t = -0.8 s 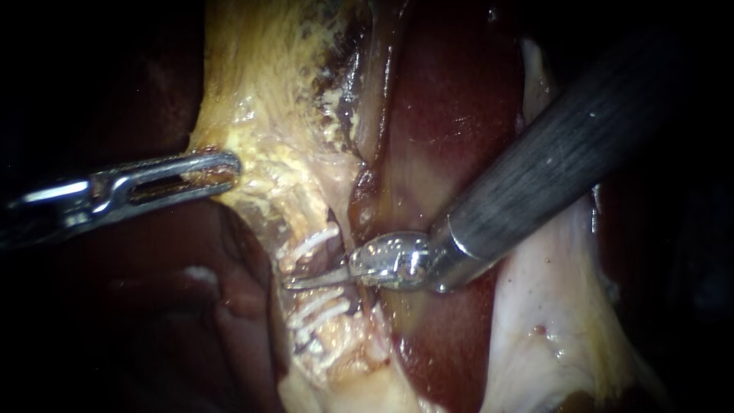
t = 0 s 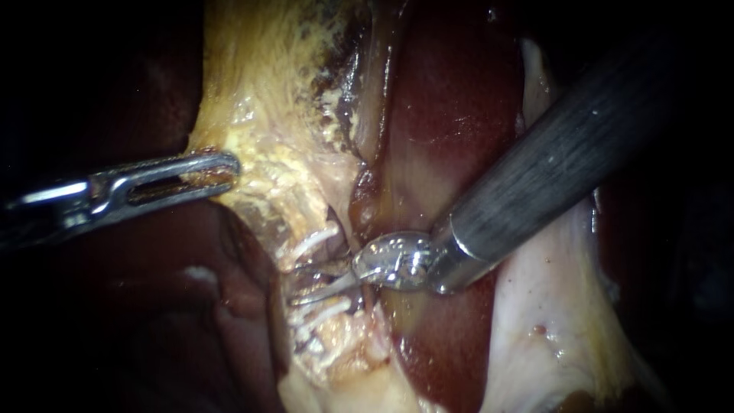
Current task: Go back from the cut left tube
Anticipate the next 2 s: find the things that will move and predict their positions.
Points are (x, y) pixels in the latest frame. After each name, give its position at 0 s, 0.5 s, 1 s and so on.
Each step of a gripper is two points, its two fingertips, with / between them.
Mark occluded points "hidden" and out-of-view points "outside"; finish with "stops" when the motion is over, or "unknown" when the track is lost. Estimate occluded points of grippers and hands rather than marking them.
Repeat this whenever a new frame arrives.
yellowish gallbladder: (287, 106) (287, 106) (287, 106) (298, 106) (318, 106)
left gripper: (239, 162)/(234, 181) (239, 162)/(234, 181) (239, 160)/(234, 180) (257, 154)/(252, 175) (288, 146)/(283, 168)
right gripper: (292, 273)/(291, 303) (316, 273)/(323, 316) (381, 243)/(394, 296) (432, 214)/(448, 273) (435, 210)/(453, 273)

